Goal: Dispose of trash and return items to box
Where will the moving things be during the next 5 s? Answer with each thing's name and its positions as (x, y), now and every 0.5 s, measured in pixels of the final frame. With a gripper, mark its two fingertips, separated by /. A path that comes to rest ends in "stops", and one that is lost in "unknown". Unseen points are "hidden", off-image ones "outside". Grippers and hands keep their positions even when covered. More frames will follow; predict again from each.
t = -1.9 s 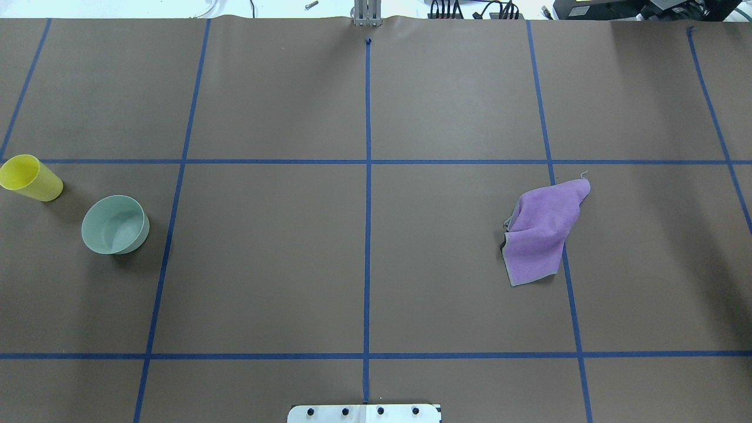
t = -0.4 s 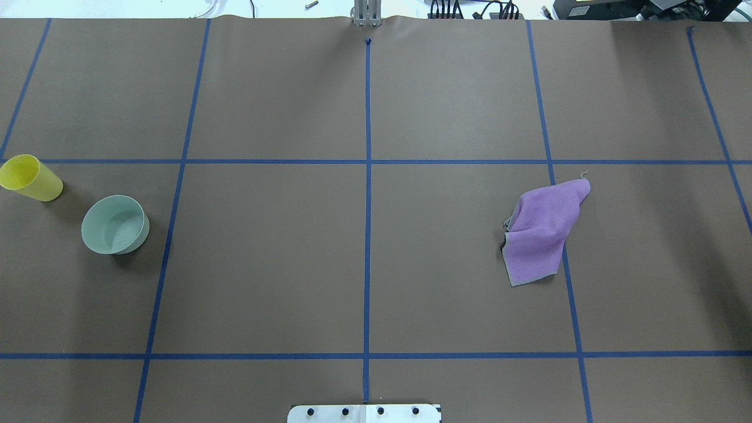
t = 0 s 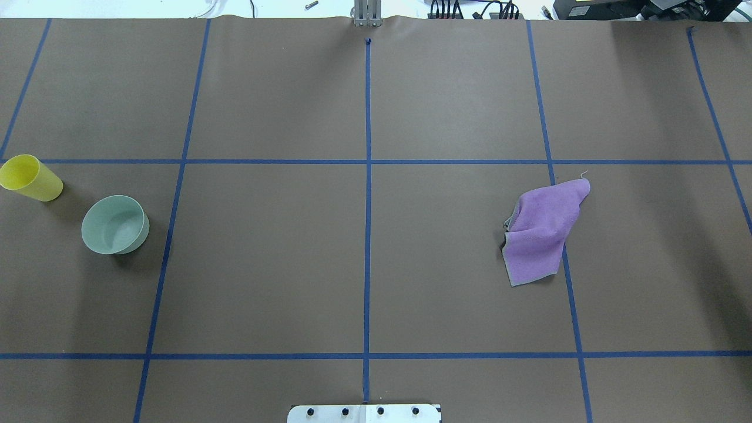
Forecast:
pale green bowl: (115, 224) (115, 224) (115, 224) (115, 224) (115, 224) (115, 224) (116, 225) (121, 227) (68, 193) (1, 166) hidden
left gripper: outside outside outside (52, 223)/(13, 235) (93, 231)/(46, 246) (107, 229)/(67, 243) (98, 236)/(83, 241) (92, 238)/(88, 240) (38, 202)/(32, 206) outside outside

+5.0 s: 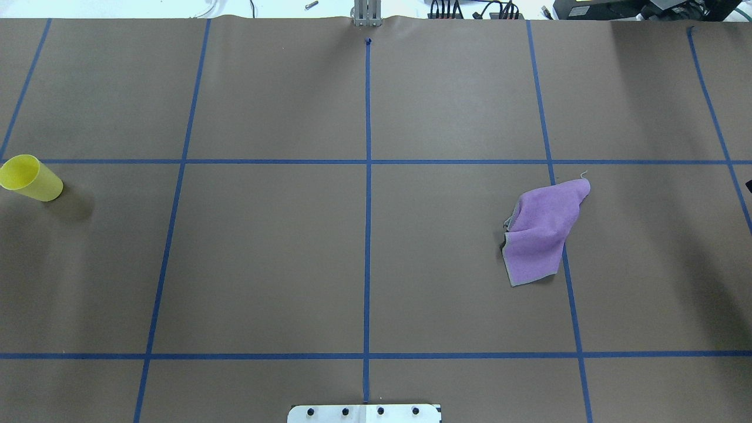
left gripper: outside outside outside outside outside outside outside outside (22, 168)/(0, 176) (18, 179)/(4, 185) (12, 186)/(5, 190)

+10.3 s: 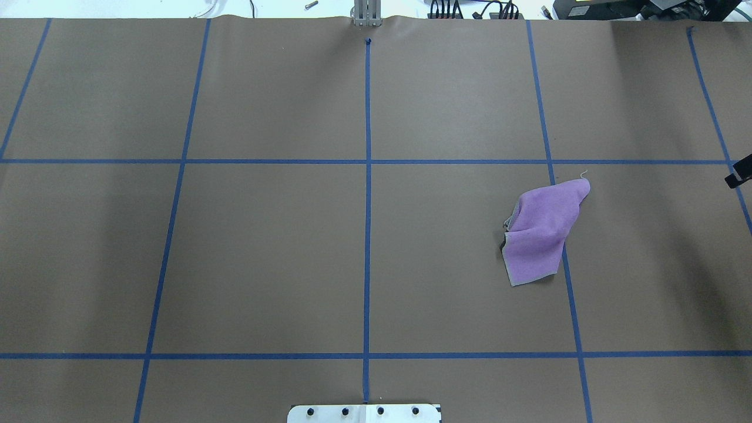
purple cloth: (542, 229) (542, 229) (542, 229) (542, 229) (542, 229) (555, 220) (586, 205) (657, 180) hidden hidden hidden
right gripper: (729, 184)/(751, 183) (666, 193)/(714, 190) (576, 211)/(621, 214) (555, 215)/(601, 223) (549, 211)/(589, 220) (568, 199)/(589, 205) (606, 180)/(612, 184) (687, 159)/(693, 162) outside outside outside

